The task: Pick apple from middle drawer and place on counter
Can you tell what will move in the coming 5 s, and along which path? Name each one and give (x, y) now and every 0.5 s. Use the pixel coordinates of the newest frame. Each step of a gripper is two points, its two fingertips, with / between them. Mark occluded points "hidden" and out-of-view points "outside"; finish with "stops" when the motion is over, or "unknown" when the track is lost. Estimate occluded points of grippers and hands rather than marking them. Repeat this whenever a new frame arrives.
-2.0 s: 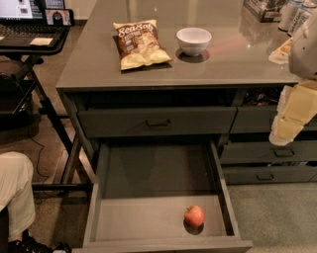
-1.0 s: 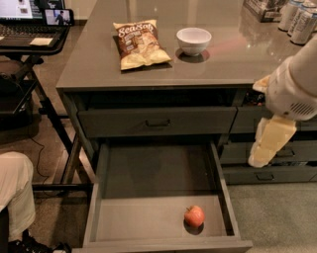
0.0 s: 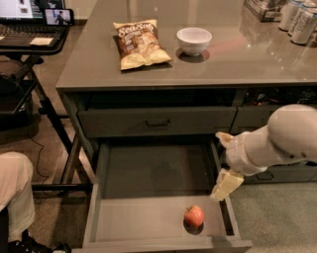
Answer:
red apple: (194, 216) (194, 216) (194, 216) (194, 216) (194, 216) (194, 216) (194, 216) (194, 216) (193, 213) (193, 210) (193, 210)
robot gripper: (217, 134)/(214, 199) (201, 147)/(202, 205) (191, 159)/(193, 212) (190, 163)/(193, 216) (189, 168)/(194, 219) (188, 173)/(194, 224) (187, 178)/(195, 227) (187, 183)/(193, 228) (186, 189)/(191, 226) (186, 196)/(190, 223) (186, 198)/(190, 222)

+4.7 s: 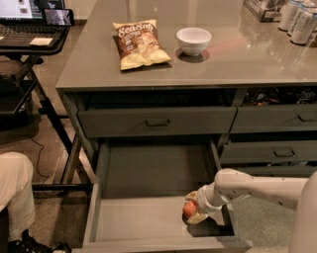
red apple: (193, 210) (193, 210) (196, 201) (202, 188) (208, 168) (218, 144) (220, 128) (217, 115) (213, 97) (209, 79) (207, 69)
robot gripper: (186, 198)/(189, 222) (186, 198)/(190, 223) (189, 190)/(194, 215) (194, 176)/(201, 203) (199, 156)/(204, 183) (211, 131)/(212, 158) (213, 115)/(212, 141) (211, 101)/(208, 127) (208, 83)/(203, 109) (205, 65)/(197, 91) (205, 56)/(195, 80)

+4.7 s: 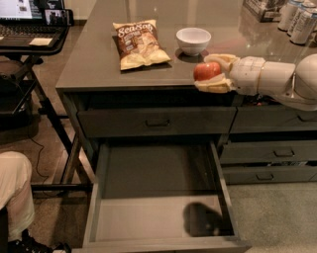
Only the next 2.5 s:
red apple: (208, 73) (207, 67) (206, 61) (205, 57) (203, 59) (203, 59)
robot gripper: (205, 59)/(196, 85) (205, 54)/(195, 77) (205, 50)/(194, 70) (204, 47)/(192, 66) (203, 49)/(190, 68) (202, 49)/(189, 67)

